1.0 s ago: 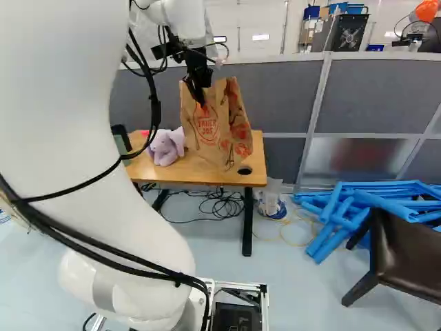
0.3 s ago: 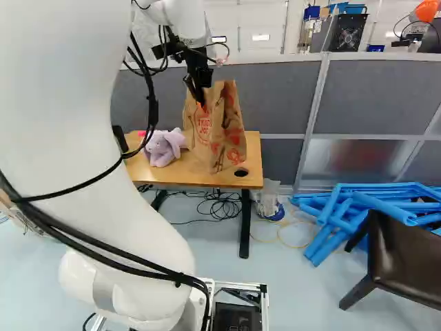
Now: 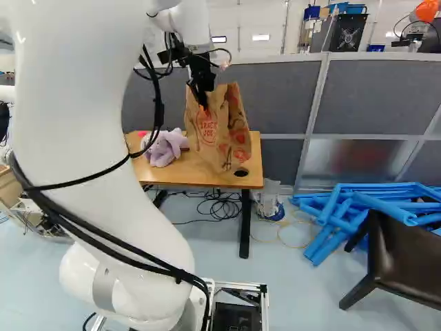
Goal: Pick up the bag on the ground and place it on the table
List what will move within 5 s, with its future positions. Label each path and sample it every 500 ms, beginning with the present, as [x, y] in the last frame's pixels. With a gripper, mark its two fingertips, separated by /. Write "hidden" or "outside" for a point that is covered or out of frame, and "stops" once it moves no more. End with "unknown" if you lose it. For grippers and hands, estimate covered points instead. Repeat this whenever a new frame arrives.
brown Trader Joe's paper bag: [219, 128] [223, 134] [229, 139] [230, 141] [231, 143] [231, 143] [231, 143] [231, 143] [232, 142] [239, 137] [246, 133]
black gripper with orange fingertips: [207, 114]/[209, 112] [213, 121]/[216, 119] [218, 125]/[221, 123] [210, 125]/[228, 117] [204, 122]/[231, 112] [203, 116]/[229, 105] [203, 109]/[229, 98] [203, 107]/[229, 95] stops

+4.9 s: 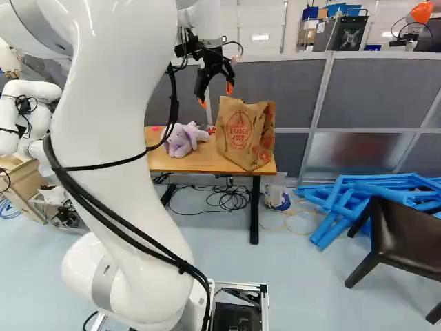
black gripper with orange fingertips: [205, 108]/[229, 94] [205, 108]/[229, 94] [205, 109]/[230, 95] [205, 112]/[231, 97] [205, 118]/[232, 103] [203, 126]/[232, 109] [201, 128]/[231, 117] [198, 130]/[230, 126] [189, 135]/[227, 137] [178, 143]/[224, 147] [171, 150]/[222, 154]

